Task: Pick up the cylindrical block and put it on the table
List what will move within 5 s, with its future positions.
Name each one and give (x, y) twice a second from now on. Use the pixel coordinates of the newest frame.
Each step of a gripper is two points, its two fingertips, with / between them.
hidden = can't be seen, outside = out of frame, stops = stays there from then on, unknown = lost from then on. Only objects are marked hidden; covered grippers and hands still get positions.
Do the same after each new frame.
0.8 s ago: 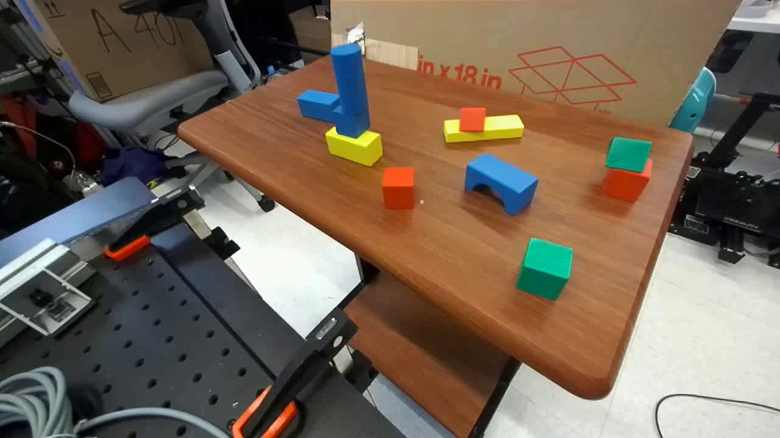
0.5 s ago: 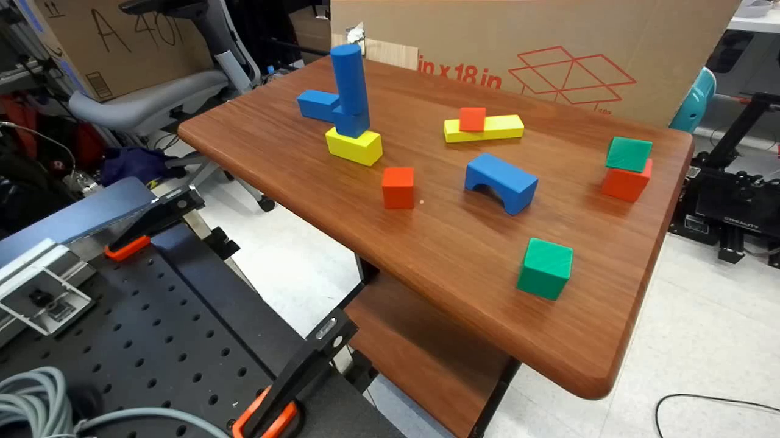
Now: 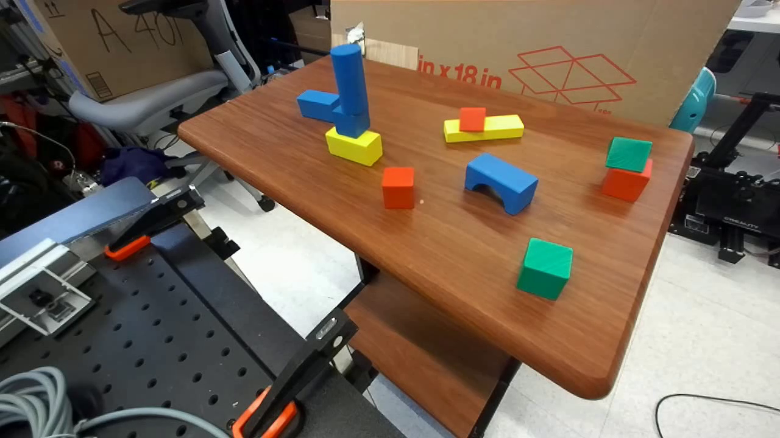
blue cylindrical block: (350, 80) (350, 80) (350, 80) (350, 80) (350, 80) (350, 80) (350, 80) (350, 80) (345, 77) (349, 72) (372, 66)
robot gripper: outside outside outside outside (286, 43)/(362, 49) (292, 79)/(365, 90) (285, 74)/(360, 83) (290, 64)/(362, 68) (306, 65)/(353, 67) (325, 64)/(355, 65) (350, 57)/(378, 59)

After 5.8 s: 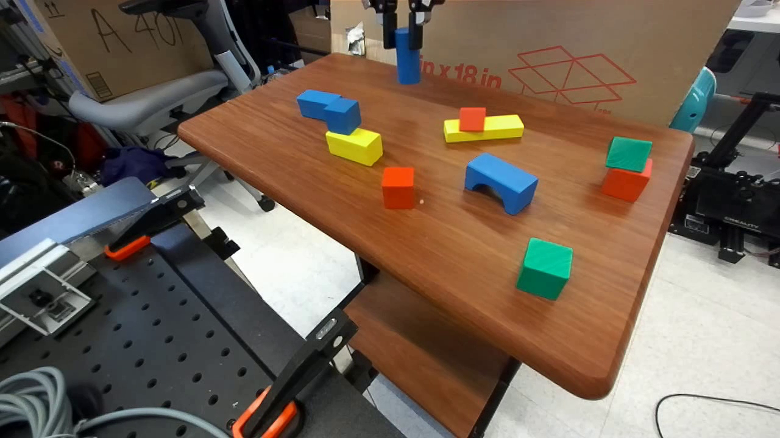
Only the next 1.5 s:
blue cylindrical block: (408, 56) (412, 64) (416, 73) (419, 80)
robot gripper: (390, 47)/(416, 49) (388, 41)/(425, 43) (385, 35)/(435, 37) (383, 29)/(444, 32)

